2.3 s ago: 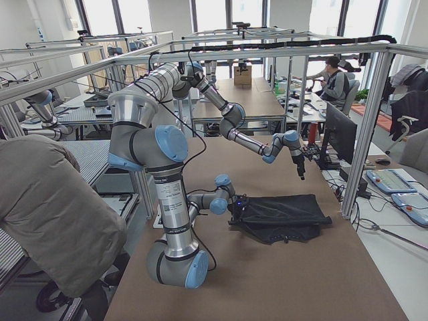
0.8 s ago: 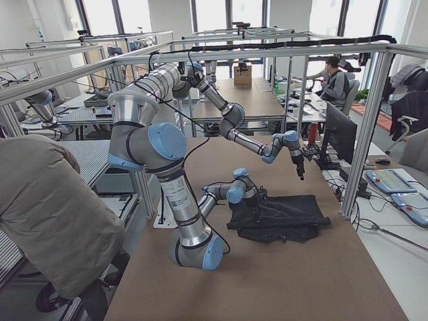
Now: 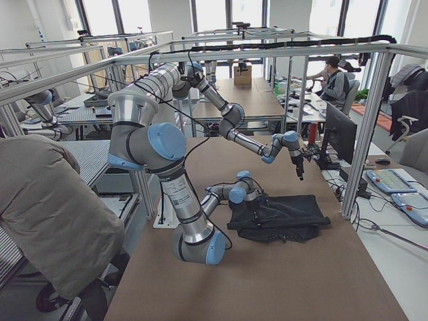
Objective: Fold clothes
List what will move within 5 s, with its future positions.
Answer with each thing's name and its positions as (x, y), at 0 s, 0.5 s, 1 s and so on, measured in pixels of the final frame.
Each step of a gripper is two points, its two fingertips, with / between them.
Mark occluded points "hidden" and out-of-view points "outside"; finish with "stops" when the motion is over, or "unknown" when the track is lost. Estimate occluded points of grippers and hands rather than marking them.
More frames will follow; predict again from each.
left gripper: (259, 227)/(258, 224) (260, 220)/(259, 216) (260, 216)/(259, 213) (260, 221)/(259, 218) (258, 225)/(257, 222) (257, 230)/(256, 227) (252, 230)/(251, 227) (246, 229)/(246, 226) (245, 231)/(245, 228) (246, 233)/(245, 231) (246, 236)/(245, 234)

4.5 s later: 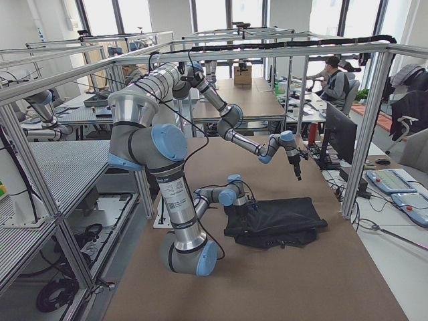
left gripper: (246, 233)/(245, 231) (246, 236)/(245, 234) (246, 240)/(245, 237) (251, 233)/(251, 230) (258, 230)/(258, 227) (264, 232)/(263, 229) (273, 235)/(273, 232) (278, 233)/(277, 231) (280, 231)/(279, 228) (283, 228)/(282, 226) (291, 236)/(291, 233)

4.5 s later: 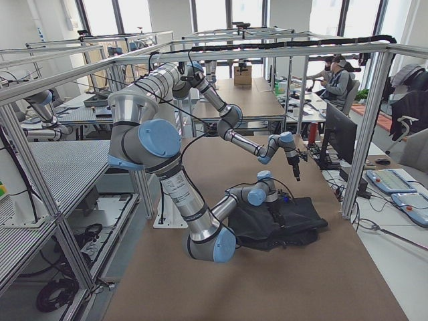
black garment: (275, 223) (278, 227) (281, 231) (284, 234) stops
left gripper: (283, 228)/(282, 225) (292, 237)/(292, 234) (301, 245)/(302, 243) (307, 247)/(307, 245) (306, 238)/(306, 235) (307, 241)/(310, 237) (312, 251)/(319, 250) (320, 264)/(333, 269) (317, 261)/(328, 265) (312, 255)/(319, 257) (307, 249)/(311, 249)
right gripper: (297, 181)/(300, 181) (297, 181)/(300, 181) (297, 181)/(300, 181) (297, 181)/(299, 181) (296, 181)/(299, 181) (296, 181)/(299, 181) (296, 181)/(299, 181) (296, 181)/(298, 181) (285, 190)/(288, 189) (273, 200)/(275, 199) (260, 210)/(262, 209)

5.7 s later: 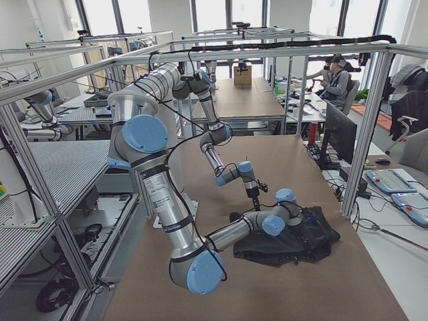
black garment: (285, 236) (283, 233) (282, 230) (280, 227) stops
left gripper: (307, 251)/(310, 250) (298, 247)/(300, 246) (289, 243)/(291, 241) (280, 239)/(281, 237) (267, 235)/(267, 232) (254, 230)/(254, 228) (247, 228)/(247, 225) (248, 227)/(247, 225) (246, 234)/(246, 230) (243, 240)/(243, 236) (238, 242)/(239, 237)
right gripper: (258, 213)/(260, 212) (257, 206)/(259, 205) (257, 200)/(259, 198) (256, 193)/(258, 191) (249, 194)/(251, 193) (240, 197)/(242, 195) (236, 199)/(238, 198) stops

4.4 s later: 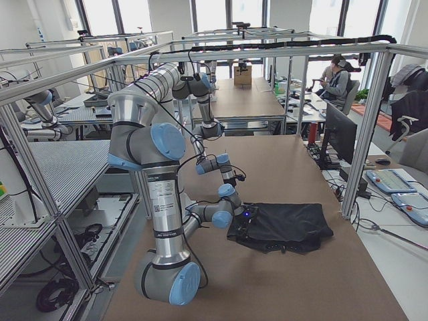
black garment: (280, 227) (280, 227) (280, 227) (280, 227) (276, 226) (266, 223) (264, 222) (268, 222) (272, 223) stops
left gripper: (243, 240)/(243, 235) (239, 241)/(240, 237) (234, 243)/(236, 238) (232, 242)/(234, 238) (231, 233)/(233, 231) (224, 218)/(226, 216) (231, 212)/(232, 210) (251, 215)/(253, 213) (270, 223)/(271, 220) (286, 234)/(288, 230) (299, 243)/(299, 237)
right gripper: (236, 202)/(238, 201) (237, 202)/(239, 201) (237, 202)/(239, 201) (237, 203)/(239, 201) (235, 197)/(237, 195) (229, 184)/(231, 183) (237, 178)/(239, 177) (259, 180)/(261, 179) (276, 185)/(278, 183) (287, 190)/(289, 186) (291, 174)/(293, 171)

